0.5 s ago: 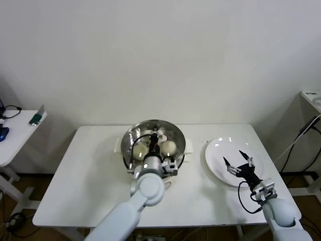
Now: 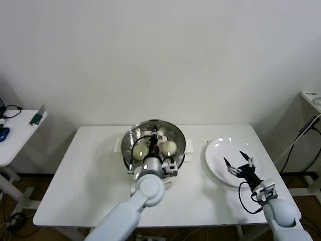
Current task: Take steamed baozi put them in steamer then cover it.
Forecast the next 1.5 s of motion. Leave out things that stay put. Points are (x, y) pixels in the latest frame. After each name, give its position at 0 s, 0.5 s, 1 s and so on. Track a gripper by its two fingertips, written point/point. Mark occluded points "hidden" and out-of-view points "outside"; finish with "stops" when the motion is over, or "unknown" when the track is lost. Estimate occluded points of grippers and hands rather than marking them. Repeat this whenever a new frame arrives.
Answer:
robot's left gripper: (155, 126)/(155, 127) (155, 125)/(155, 132) (148, 123)/(151, 138) (117, 127)/(128, 142)

